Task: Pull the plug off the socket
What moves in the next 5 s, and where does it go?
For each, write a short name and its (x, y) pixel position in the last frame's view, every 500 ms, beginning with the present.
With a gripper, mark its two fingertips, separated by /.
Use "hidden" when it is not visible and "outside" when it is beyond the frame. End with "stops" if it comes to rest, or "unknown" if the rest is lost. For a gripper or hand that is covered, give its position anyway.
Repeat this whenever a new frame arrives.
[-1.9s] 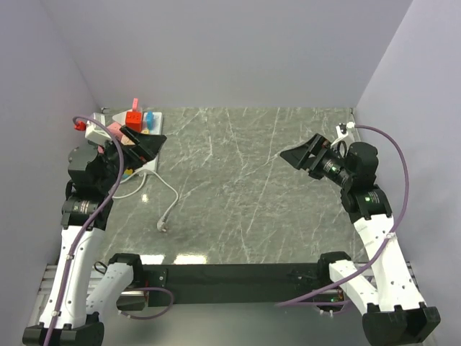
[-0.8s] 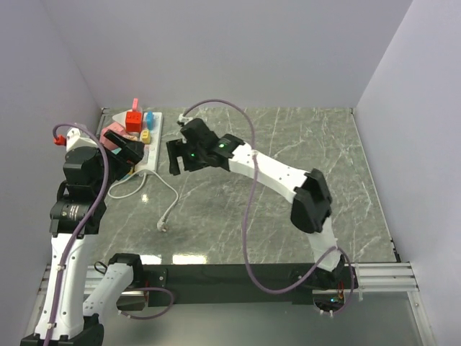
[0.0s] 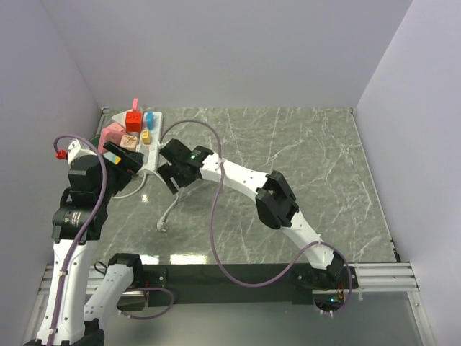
white power strip: (149, 142) (149, 142) (149, 142) (149, 142) (149, 142) (153, 143) (180, 158) (232, 180) (239, 180) stops
small yellow plug: (145, 136) (145, 136) (145, 136) (145, 136) (145, 136) (148, 135) (176, 150) (232, 174) (237, 173) stops
white plug adapter: (143, 153) (143, 153) (143, 153) hidden hidden hidden hidden hidden hidden hidden (233, 193)
blue plug adapter: (149, 120) (149, 120) (149, 120) (149, 120) (149, 120) (149, 120) (169, 136) (226, 156) (238, 154) (239, 154) hidden
robot's left gripper: (124, 173)/(141, 154) (124, 177)/(141, 157) (129, 185)/(147, 169) (128, 184)/(148, 175) (138, 183)/(153, 178) (147, 180)/(148, 179) (193, 187)/(193, 187) (249, 223)/(249, 223) (222, 221)/(239, 222) (215, 199)/(240, 197) (195, 188)/(211, 183)
robot's right gripper: (174, 191)/(191, 180) (175, 205)/(193, 197) (191, 214)/(212, 208) (202, 190)/(227, 186) (214, 191)/(239, 189) (219, 187)/(243, 185) (239, 178)/(264, 180) (268, 170)/(293, 176) (268, 162)/(291, 169) (246, 150)/(268, 154) (226, 168)/(249, 168)

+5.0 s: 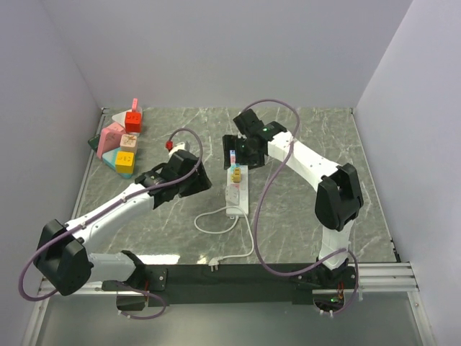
small yellow plug: (236, 175) (236, 175) (236, 175) (237, 176) (240, 175) (256, 161) (309, 136) (314, 130) (314, 128) hidden (314, 128)
robot's left gripper: (195, 188)/(211, 183) (206, 176)/(211, 174) (220, 174)/(221, 174) (232, 175)/(232, 175) (233, 176)/(233, 176) (236, 176)/(236, 176) (235, 173)/(235, 173) (239, 164)/(239, 164) (238, 172)/(238, 172) (238, 176)/(238, 176) (237, 178)/(237, 178)
robot's right gripper: (226, 168)/(249, 168) (229, 176)/(245, 175) (233, 175)/(240, 175) (234, 176)/(241, 175) (236, 177)/(242, 176) (238, 155)/(245, 155) (313, 133)/(318, 137) (314, 131)/(316, 136) (312, 117)/(316, 128) (301, 127)/(311, 137) (237, 181)/(254, 179)

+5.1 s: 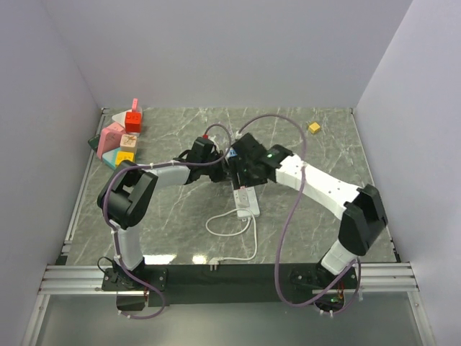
white plug adapter: (241, 195) hidden hidden hidden hidden hidden hidden (315, 146) (315, 137) hidden (315, 138)
robot's left gripper: (236, 178)/(236, 178) (235, 180)/(235, 180) (236, 180)/(236, 180) (247, 174)/(247, 174) (250, 182)/(250, 182) (250, 184)/(250, 184) (250, 184)/(250, 184) (248, 184)/(248, 184) stops
robot's right gripper: (235, 186)/(252, 183) (236, 199)/(248, 196) (249, 192)/(254, 191) (251, 192)/(255, 191) (249, 196)/(255, 196) (253, 184)/(257, 184) (311, 150)/(315, 153) (315, 144)/(316, 147) (310, 127)/(315, 142) (295, 126)/(307, 139) (239, 146)/(256, 146)

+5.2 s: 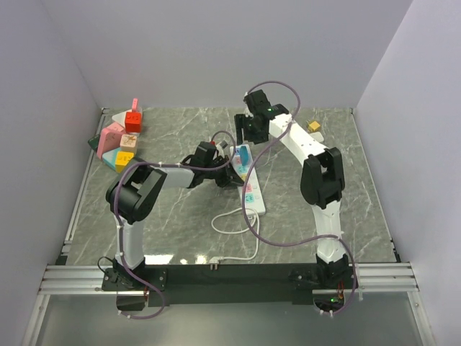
white power strip: (248, 180) (248, 180) (248, 180) (248, 180) (248, 180) (248, 180) (248, 180) (248, 180) (261, 182) (294, 191) (329, 200)
blue plug adapter: (244, 154) (244, 154) (245, 153) (289, 144) (300, 135) (297, 132) stops
robot's left gripper: (244, 183)/(244, 183) (246, 180)/(246, 180) (248, 180)/(248, 180) (247, 178)/(247, 178) (243, 177)/(243, 177) (235, 169)/(235, 169) (215, 161)/(215, 161) (200, 175)/(200, 175) (197, 180)/(197, 180) (199, 182)/(199, 182) (201, 183)/(201, 183)
robot's right gripper: (238, 144)/(254, 143) (241, 158)/(247, 157) (242, 156)/(245, 156) (297, 134)/(300, 136) (295, 135)/(296, 138) (295, 125)/(306, 142) (244, 163)/(266, 163) (234, 176)/(255, 169) (244, 179)/(266, 175) (301, 183)/(321, 193) (331, 190)/(349, 204)

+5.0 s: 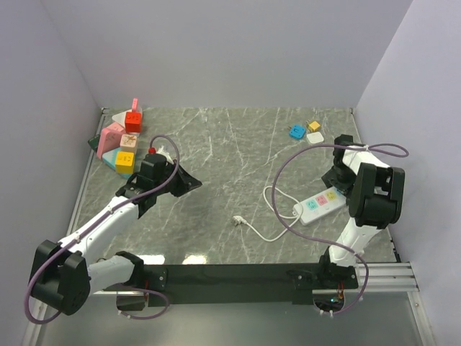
white power strip: (329, 200) (329, 200) (329, 200) (339, 206) (342, 208) stops
teal triangular socket: (120, 161) (120, 161) (120, 161) (120, 161) (120, 161) (120, 161) (120, 161) (132, 164) hidden hidden hidden
yellow cube adapter: (125, 161) (125, 161) (125, 161) (125, 161) (125, 161) (125, 161) (125, 161) (138, 165) (185, 172) (229, 177) (232, 181)
robot's left gripper: (201, 183)/(201, 183) (202, 180)/(202, 180) (201, 180)/(201, 180) (198, 184)/(198, 184) (170, 158)/(170, 158) (117, 148)/(139, 136) (112, 160)/(135, 152) (124, 170)/(140, 166) (185, 172)/(199, 169) (231, 181)/(245, 178) (225, 184)/(241, 181)
robot's right gripper: (331, 190)/(349, 204) (320, 171)/(333, 179) (305, 192)/(305, 192) (321, 215)/(321, 215) (284, 165)/(298, 172) (241, 163)/(264, 166) (241, 167)/(264, 169) (241, 170)/(263, 172) (245, 172)/(268, 175) (254, 171)/(276, 174) (255, 174)/(278, 178)

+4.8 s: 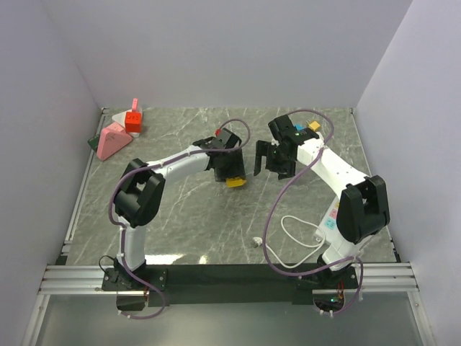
teal triangular socket: hidden (220, 178) (226, 177) (226, 177) (226, 177) (226, 177) (226, 182) (227, 188) (228, 190) stops
yellow cube adapter: (235, 179) (227, 187) (235, 179) (236, 179) (236, 179) (236, 179) (238, 182) (241, 187) (243, 190) stops
beige cube adapter: hidden hidden (238, 158) (238, 158) (238, 158) (236, 160) (233, 164) (231, 169) (233, 171) (235, 169) (237, 168)
robot's left gripper: (230, 181)/(245, 178) (222, 191)/(237, 189) (226, 177)/(249, 174) (204, 166)/(226, 160) (196, 165)/(217, 159) (193, 174)/(213, 168) (199, 178)/(217, 173) (210, 188)/(221, 185) (219, 193)/(225, 190) (221, 191)/(226, 189) (223, 186)/(228, 185)
robot's right gripper: (256, 174)/(278, 178) (254, 174)/(277, 178) (254, 173)/(277, 177) (248, 164)/(269, 168) (230, 150)/(251, 153) (227, 161)/(240, 162) (224, 165)/(237, 165) (223, 172)/(235, 169) (224, 174)/(236, 171) (228, 170)/(241, 167) (230, 167)/(244, 164)

